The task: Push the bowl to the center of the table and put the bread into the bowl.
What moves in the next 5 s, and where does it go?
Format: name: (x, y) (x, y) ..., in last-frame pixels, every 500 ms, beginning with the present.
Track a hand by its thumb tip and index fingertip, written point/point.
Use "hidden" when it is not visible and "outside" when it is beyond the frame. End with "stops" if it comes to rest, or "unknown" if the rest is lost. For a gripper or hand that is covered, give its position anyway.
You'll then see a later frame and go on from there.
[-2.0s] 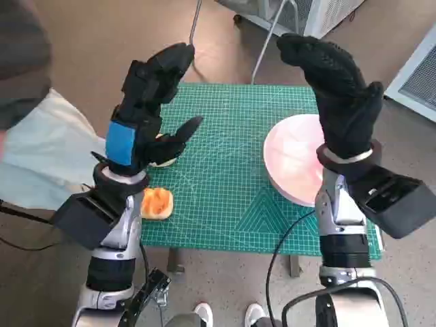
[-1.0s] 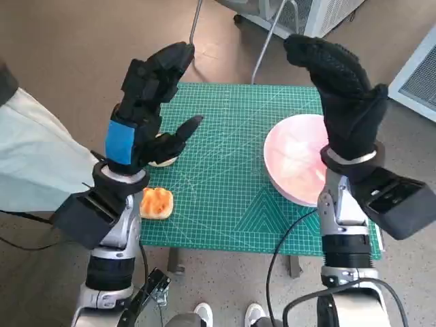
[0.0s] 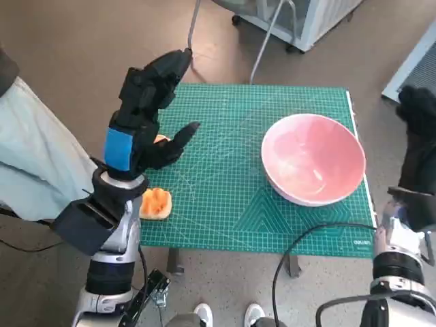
pink bowl: (315, 160) (310, 159) (305, 158) (276, 163) (261, 161) (257, 160) stops
hand on the left: (198, 124)/(189, 51) (197, 125)/(186, 54) (195, 126)/(183, 58) (191, 128)/(179, 62) (186, 134)/(173, 68) (179, 139)/(167, 75) (164, 151)/(153, 87) (136, 179)/(136, 117) (122, 211)/(143, 153) (134, 222)/(161, 172) (141, 218)/(167, 177)
hand on the right: (435, 123)/(405, 90) (418, 129)/(386, 107) (396, 134)/(368, 123) (371, 120)/(343, 112) (357, 108)/(329, 102) (356, 99)/(326, 92) (372, 87)/(339, 74) (394, 82)/(339, 50) (391, 96)/(305, 47) (379, 106)/(285, 55) (370, 110)/(278, 59)

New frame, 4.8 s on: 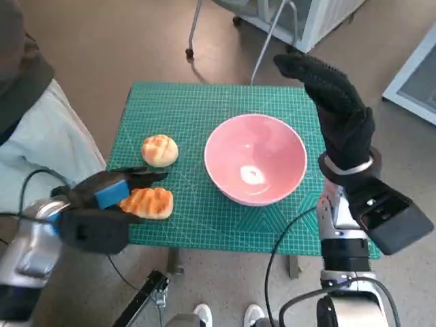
long striped bread: (146, 202) (144, 199) (143, 192) (170, 148) (225, 127) (250, 139) (249, 153) (251, 161) (253, 169) stops
hand on the left: (142, 219)/(168, 174) (140, 215)/(167, 180) (139, 207)/(166, 178) (165, 166)/(198, 129) (219, 145)/(259, 107) (243, 157)/(281, 124) (226, 156)/(260, 114) (201, 140)/(235, 80) (138, 128)/(160, 67) (125, 148)/(144, 99) (140, 157)/(164, 117)
hand on the right: (369, 109)/(276, 59) (372, 112)/(280, 59) (375, 112)/(284, 58) (372, 110)/(282, 59) (371, 109)/(279, 59) (374, 111)/(282, 60) stops

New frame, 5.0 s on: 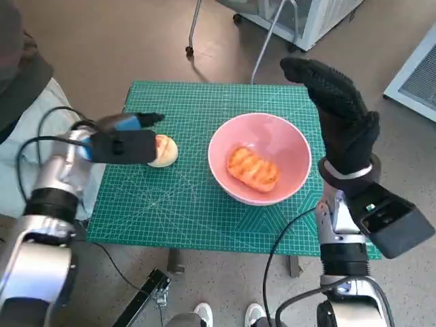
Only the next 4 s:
round bread bun: (159, 151) (159, 150) (158, 149) (171, 92) (245, 86) (263, 128) (270, 180) (252, 183) (252, 183)
hand on the left: (140, 157)/(164, 117) (146, 159)/(170, 130) (153, 162)/(175, 143) (165, 110)/(189, 82) (237, 105)/(264, 71) (251, 136)/(287, 107) (244, 163)/(292, 134) (248, 141)/(272, 82) (202, 84)/(178, 5)
hand on the right: (375, 113)/(283, 62) (377, 115)/(284, 62) (380, 116)/(285, 62) (383, 117)/(286, 63) (376, 117)/(277, 65) (377, 118)/(280, 66) (383, 118)/(286, 65) (400, 112)/(299, 57) (412, 95)/(310, 33)

